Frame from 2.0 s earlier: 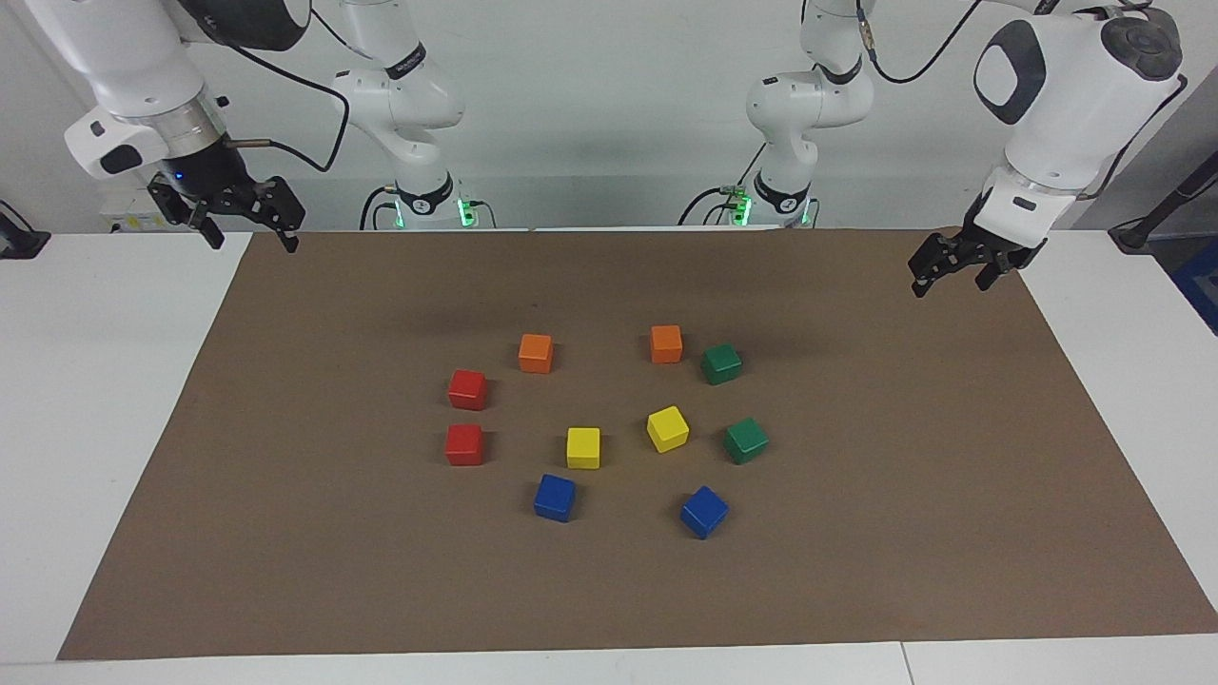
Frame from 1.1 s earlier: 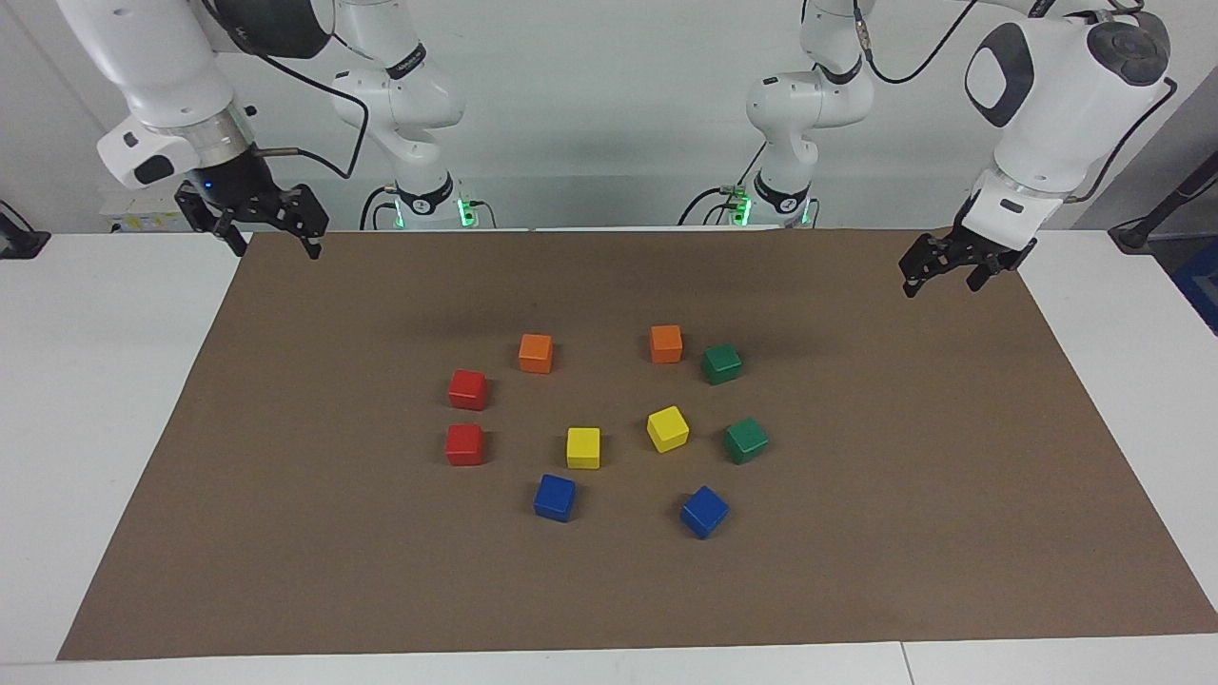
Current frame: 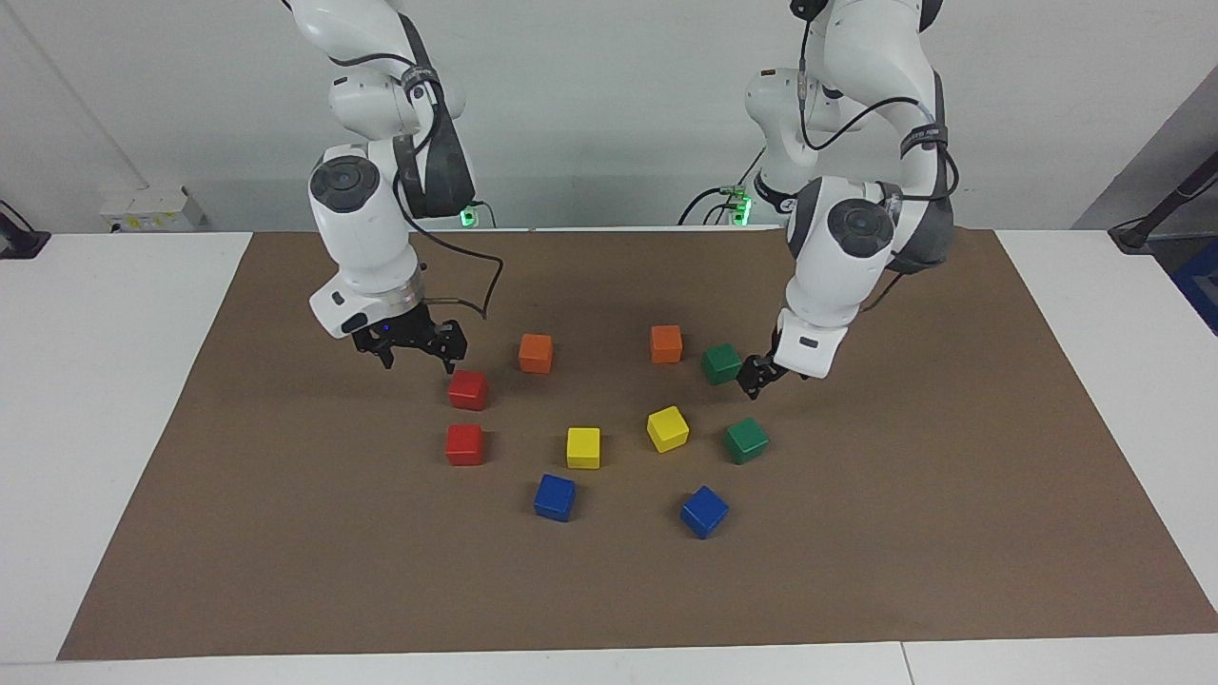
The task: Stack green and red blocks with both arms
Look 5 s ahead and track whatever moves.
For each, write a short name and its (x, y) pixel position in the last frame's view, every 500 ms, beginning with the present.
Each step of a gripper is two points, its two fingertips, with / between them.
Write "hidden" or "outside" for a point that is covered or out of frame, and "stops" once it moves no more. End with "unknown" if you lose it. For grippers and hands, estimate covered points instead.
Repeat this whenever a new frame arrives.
red block: (468, 390) (468, 390) (468, 390) (468, 390) (468, 390) (467, 390) (451, 388) (397, 389) (316, 405) (323, 414) (325, 422)
green block: (746, 440) (746, 440) (746, 440) (747, 439) (762, 431) (855, 399) (910, 385) (915, 389) (913, 395) stops
robot's left gripper: (754, 395)/(801, 376) (722, 444)/(767, 421) (722, 447)/(767, 425) (724, 448)/(767, 427) (742, 435)/(767, 422) (853, 392)/(881, 383) (892, 386)/(921, 382) (899, 389)/(926, 384) (895, 395)/(921, 389) stops
robot's right gripper: (392, 365)/(449, 370) (414, 388)/(469, 391) (431, 399)/(484, 402) (436, 393)/(487, 396) (438, 385)/(489, 388) (439, 386)/(490, 389) (449, 390)/(478, 391) (372, 385)/(405, 385) (302, 405)/(335, 403) (310, 414)/(342, 411) (312, 422)/(344, 419)

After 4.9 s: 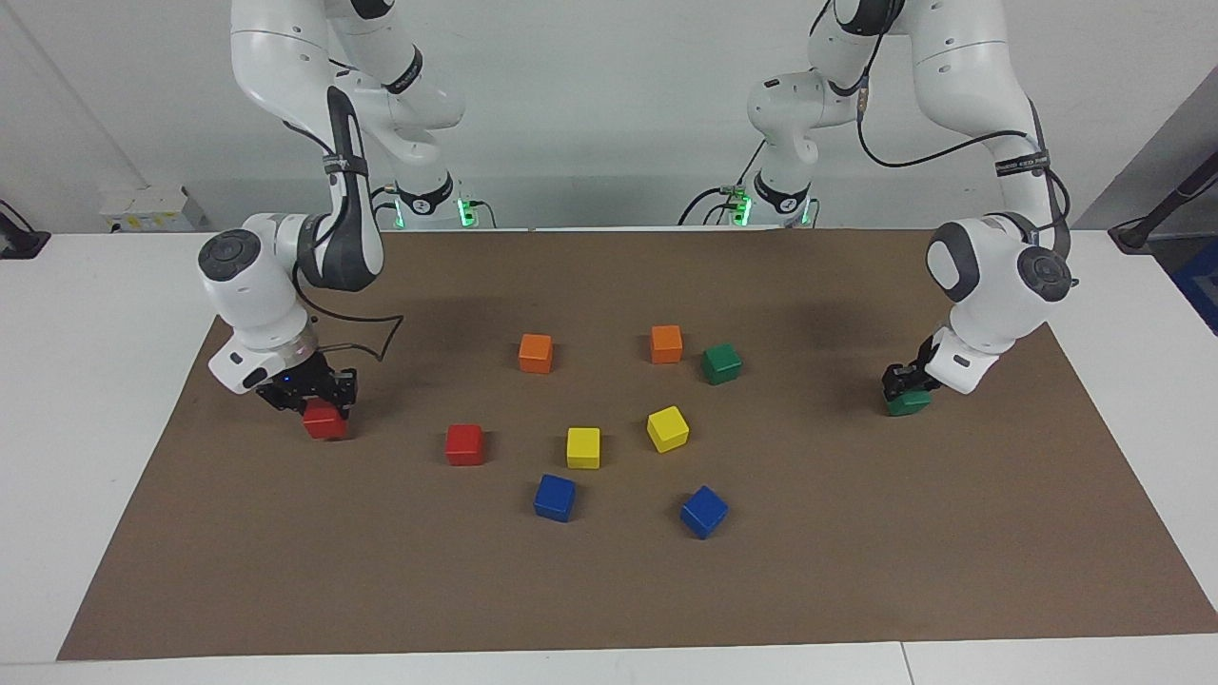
green block: (721, 363) (721, 363) (721, 363) (721, 363) (721, 363) (721, 363) (721, 363) (721, 363) (723, 363) (725, 363) (751, 361)
robot's left gripper: (889, 396)/(916, 392) (887, 395)/(931, 389) (841, 384)/(886, 367) (739, 373)/(783, 352) (712, 363)/(758, 350) (713, 369)/(756, 353) (695, 369)/(737, 353) (693, 368)/(736, 354) (694, 370)/(737, 356) (696, 369)/(735, 356) (718, 367)/(743, 359)
robot's right gripper: (312, 420)/(344, 418) (309, 425)/(341, 423) (299, 424)/(351, 421) (293, 411)/(351, 405) (361, 388)/(426, 383) (406, 425)/(468, 421) (424, 440)/(485, 434) (430, 452)/(488, 450) (431, 452)/(488, 451) (435, 454)/(490, 453) (444, 454)/(491, 453)

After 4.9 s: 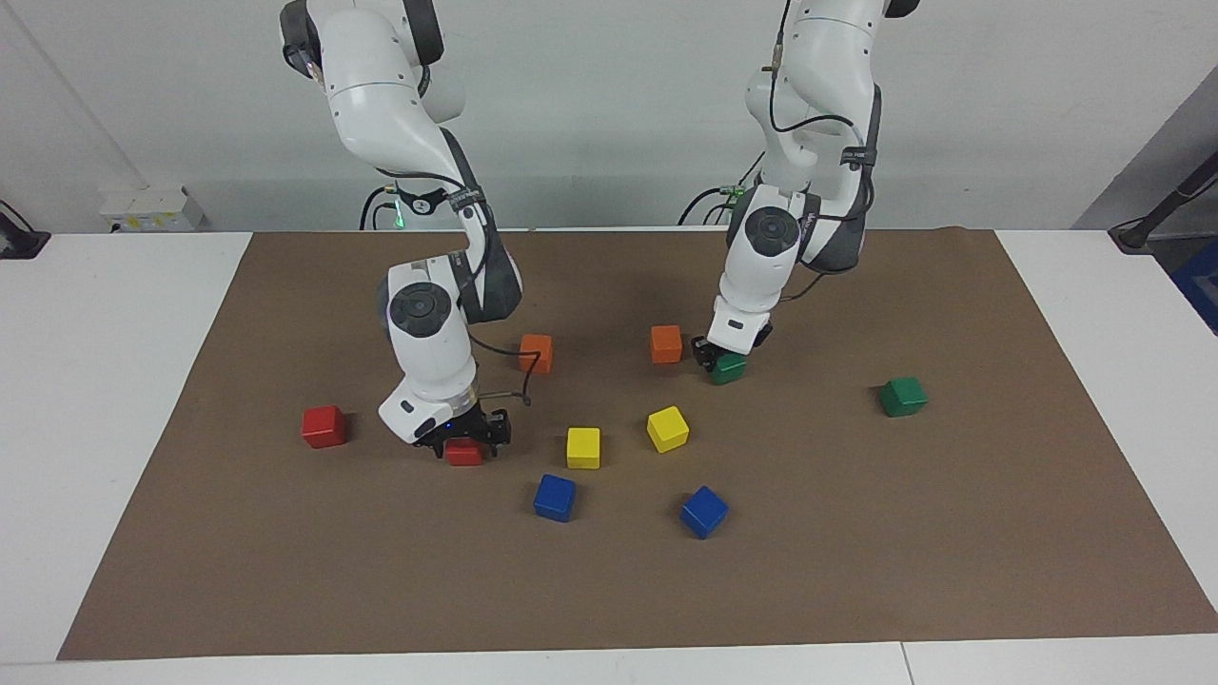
red block: (464, 445) (455, 431) (333, 405) (290, 403) (307, 411) stops
green block: (727, 363) (830, 354) (908, 355) (919, 369) (925, 383) stops
robot's left gripper: (708, 369)/(733, 360) (809, 356)/(835, 348) (887, 354)/(915, 349) (903, 378)/(931, 373) (904, 383)/(931, 379) (904, 383)/(932, 379) (902, 383)/(930, 379) (901, 383)/(929, 379) (896, 382)/(934, 377) (910, 372)/(959, 364) (931, 338)/(983, 328)
robot's right gripper: (441, 454)/(492, 453) (441, 439)/(473, 438) (316, 410)/(353, 406) (276, 413)/(312, 407) (292, 418)/(326, 411) stops

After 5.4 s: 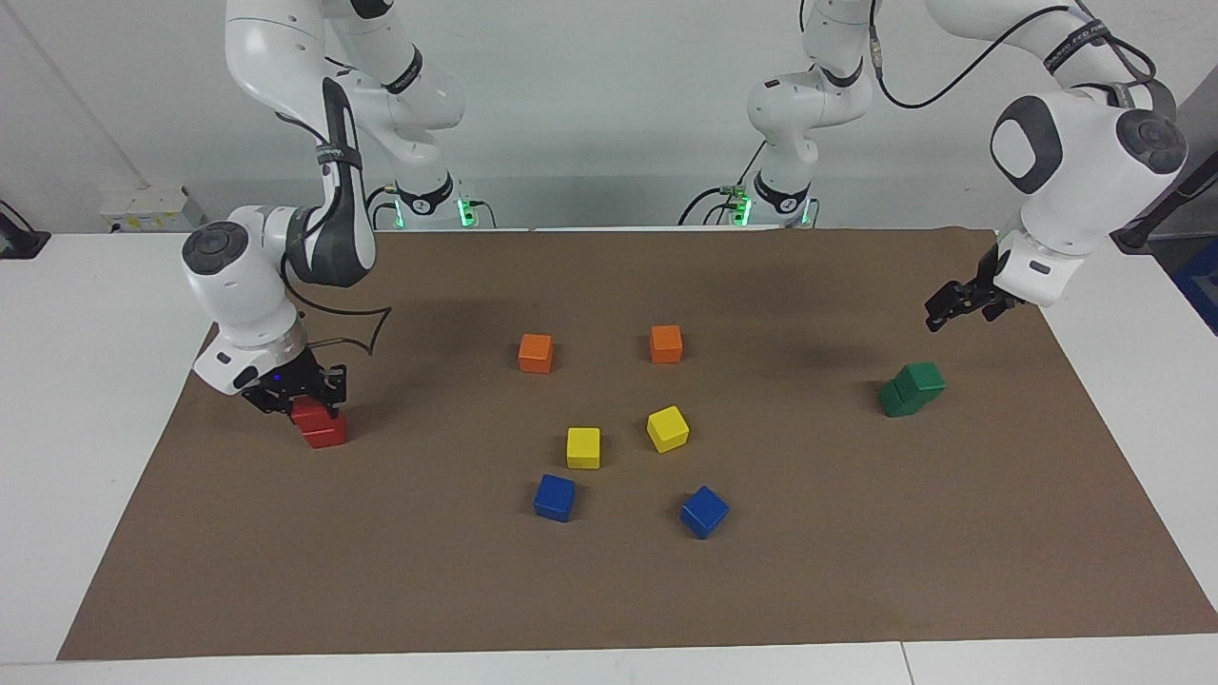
robot's left gripper: (937, 313)/(990, 302) (940, 287)/(993, 277) (927, 290)/(983, 281) (921, 289)/(979, 281) (908, 281)/(964, 274) (916, 279)/(973, 272) stops
robot's right gripper: (298, 419)/(332, 415) (298, 419)/(332, 415) (298, 419)/(332, 415) (294, 419)/(335, 414) (283, 418)/(342, 410) (291, 419)/(352, 410) (269, 339)/(338, 331) (238, 254)/(312, 248) (223, 239)/(295, 237) (219, 229)/(290, 228) (225, 229)/(295, 228)

